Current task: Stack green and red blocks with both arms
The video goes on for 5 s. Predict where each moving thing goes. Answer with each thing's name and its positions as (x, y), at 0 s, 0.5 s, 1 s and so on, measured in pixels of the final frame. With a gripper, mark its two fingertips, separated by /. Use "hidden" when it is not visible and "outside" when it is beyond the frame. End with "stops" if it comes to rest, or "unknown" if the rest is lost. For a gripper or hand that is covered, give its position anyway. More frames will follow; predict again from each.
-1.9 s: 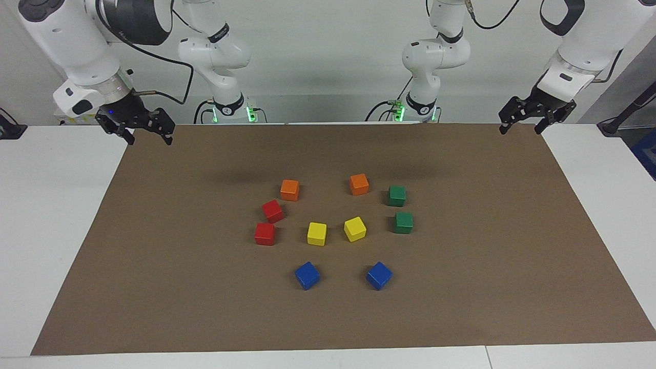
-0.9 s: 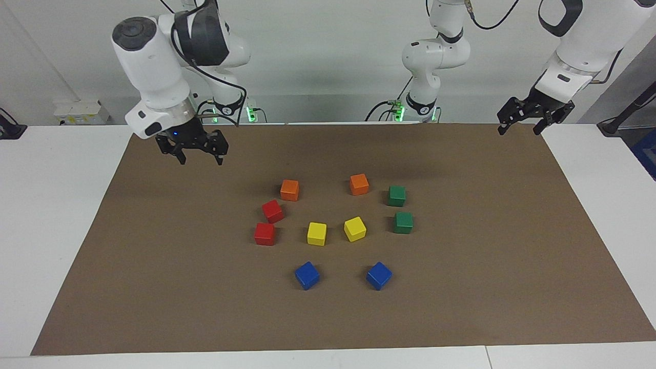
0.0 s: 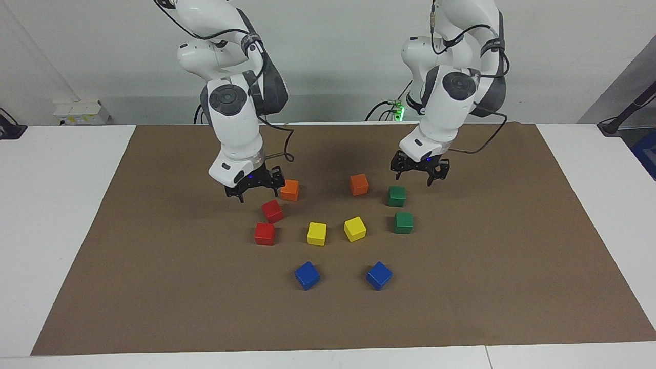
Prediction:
red block: (273, 211) (273, 211) (273, 211) (273, 211) (273, 212) (256, 211) (192, 213) (175, 220) (180, 224) (184, 225) (183, 229)
green block: (397, 196) (397, 196) (397, 196) (396, 196) (394, 196) (424, 185) (482, 168) (507, 170) (509, 180) (503, 188) (500, 190)
robot's left gripper: (393, 185)/(421, 190) (385, 191)/(412, 197) (384, 193)/(410, 198) (382, 194)/(407, 199) (385, 198)/(400, 201) (407, 190)/(423, 192) (477, 166)/(494, 167) (502, 172)/(518, 172) (496, 188)/(511, 188) (492, 192)/(507, 193) (492, 194)/(506, 194)
robot's right gripper: (247, 201)/(277, 195) (251, 204)/(280, 198) (252, 208)/(281, 202) (257, 209)/(285, 203) (261, 216)/(288, 210) (258, 215)/(274, 212) (177, 215)/(196, 214) (166, 222)/(185, 222) (177, 226)/(194, 226) (178, 228)/(195, 228) (176, 232)/(192, 232)

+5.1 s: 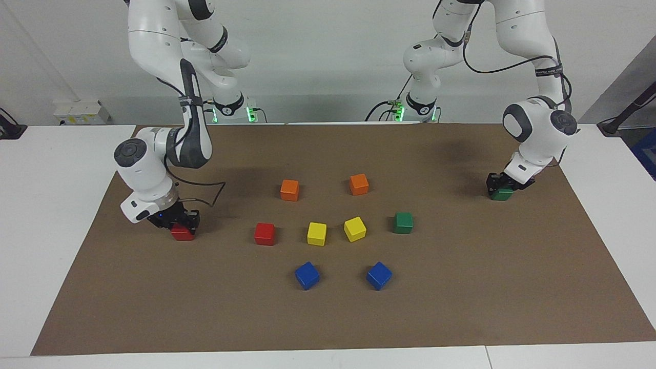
red block: (265, 234) (265, 234) (265, 234) (265, 234) (265, 234) (265, 234) (265, 234) (263, 234) (202, 223) (157, 215) (165, 218)
green block: (404, 222) (404, 222) (404, 222) (404, 222) (404, 222) (404, 222) (404, 222) (403, 222) (430, 210) (474, 191) (507, 180)
robot's left gripper: (491, 194)/(507, 194) (500, 188)/(527, 190) (471, 190)/(503, 192) (419, 206)/(449, 208) (399, 223)/(428, 224) (394, 227)/(421, 228) (388, 225)/(415, 225) (390, 225)/(408, 225) (411, 219)/(428, 218) (480, 181)/(497, 181) (501, 178)/(517, 178)
robot's right gripper: (176, 232)/(192, 232) (165, 231)/(195, 230) (166, 225)/(200, 223) (231, 236)/(264, 237) (240, 238)/(271, 243) (243, 237)/(272, 241) (250, 234)/(277, 237) (250, 234)/(266, 236) (173, 211)/(192, 211) (147, 219)/(166, 218) (161, 220)/(180, 220)

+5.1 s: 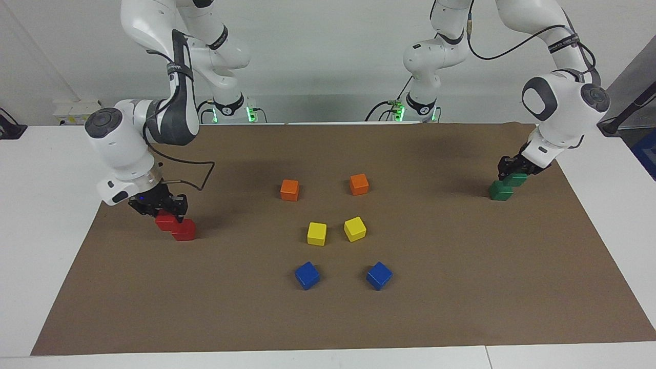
robot's left gripper: (502, 178)/(518, 178) (500, 183)/(516, 182) (498, 185)/(513, 184) (498, 186)/(513, 185) (498, 187)/(513, 186) (492, 186)/(517, 185) (504, 175)/(531, 175) (523, 150)/(555, 151) (520, 133)/(553, 133) (511, 130)/(545, 131) (505, 131)/(540, 133)
robot's right gripper: (162, 220)/(180, 220) (166, 223)/(183, 223) (168, 222)/(186, 222) (169, 223)/(187, 222) (165, 222)/(190, 221) (160, 220)/(190, 219) (144, 179)/(179, 177) (132, 137)/(170, 135) (134, 146)/(171, 144) stops

